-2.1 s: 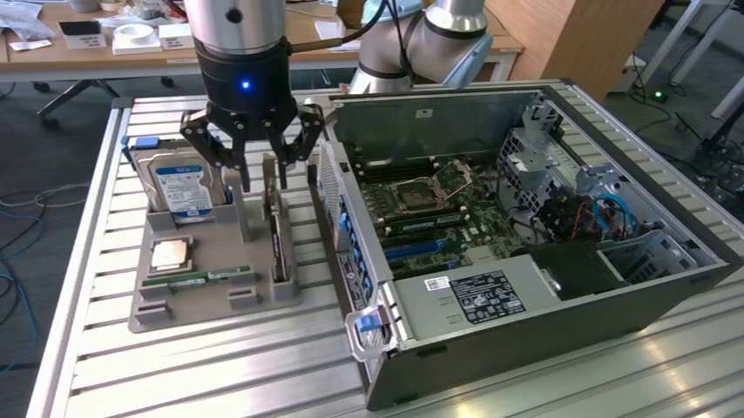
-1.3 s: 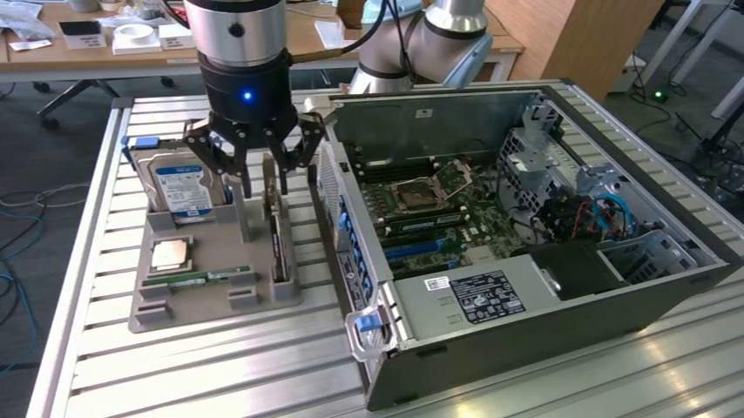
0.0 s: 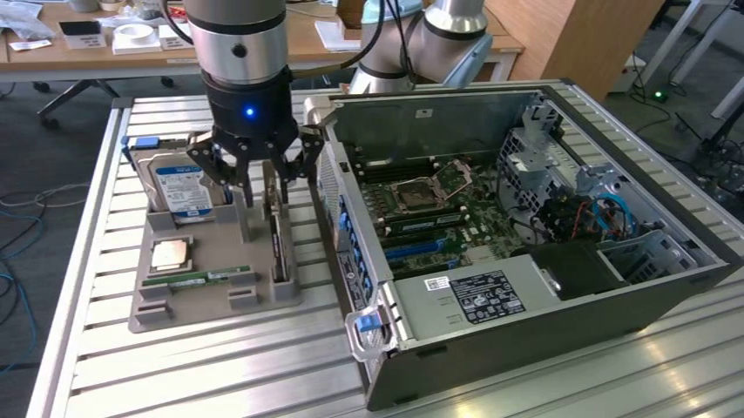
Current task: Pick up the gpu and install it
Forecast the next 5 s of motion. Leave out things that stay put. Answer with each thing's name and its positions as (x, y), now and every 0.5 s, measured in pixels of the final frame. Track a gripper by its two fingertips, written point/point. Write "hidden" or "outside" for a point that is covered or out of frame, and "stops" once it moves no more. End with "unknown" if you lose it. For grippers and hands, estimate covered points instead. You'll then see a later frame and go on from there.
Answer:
gripper: (284, 197)/(252, 200) (284, 200)/(253, 203) (284, 201)/(253, 204) (284, 204)/(253, 207) (285, 207)/(254, 210) (285, 207)/(254, 210) (285, 207)/(254, 210) stops

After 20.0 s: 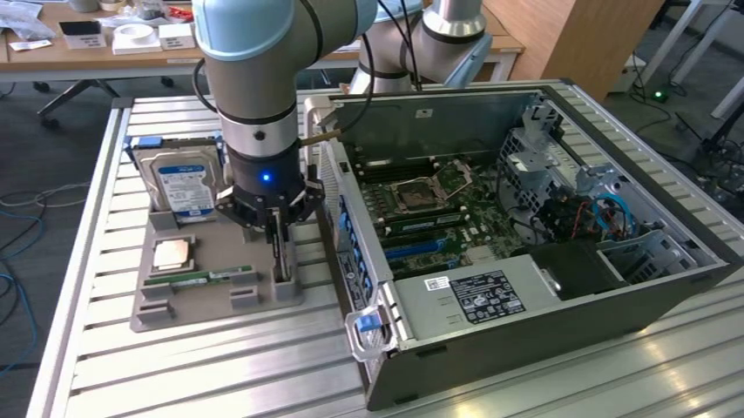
graphics card: (280, 242) (280, 242) (280, 242) (280, 242) (280, 242) (280, 242) (280, 242) (280, 239) (279, 233) (277, 228) (276, 222)
gripper: (284, 234)/(272, 235) (284, 234)/(272, 235) (284, 234)/(272, 235) (284, 234)/(272, 235) (284, 234)/(272, 235) (284, 234)/(272, 235) (284, 234)/(272, 235) (284, 231)/(272, 233) (283, 227)/(271, 229) (283, 221)/(270, 223) (282, 214)/(269, 216)

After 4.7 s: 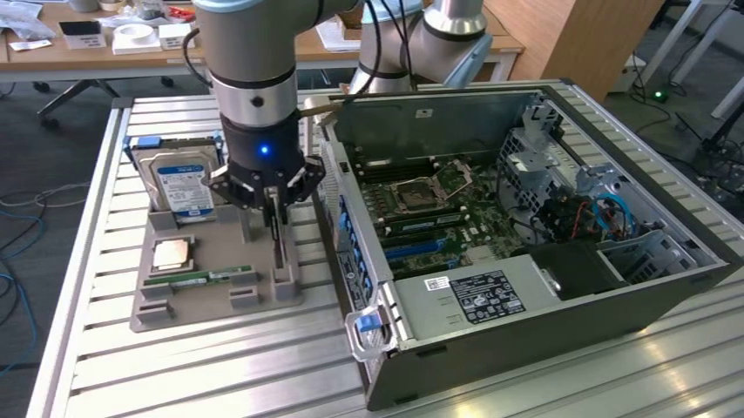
graphics card: (277, 225) (276, 219) (275, 213) (274, 206) (273, 200) (273, 191) (272, 183) (271, 177) (270, 170) (269, 162) (269, 158)
gripper: (282, 218)/(270, 220) (282, 212)/(269, 213) (281, 207)/(268, 208) (281, 201)/(268, 203) (280, 194)/(267, 196) (279, 187)/(266, 189) (279, 180)/(265, 182) (278, 175)/(264, 176) (278, 169)/(263, 171) (277, 162)/(262, 164) (276, 156)/(261, 157)

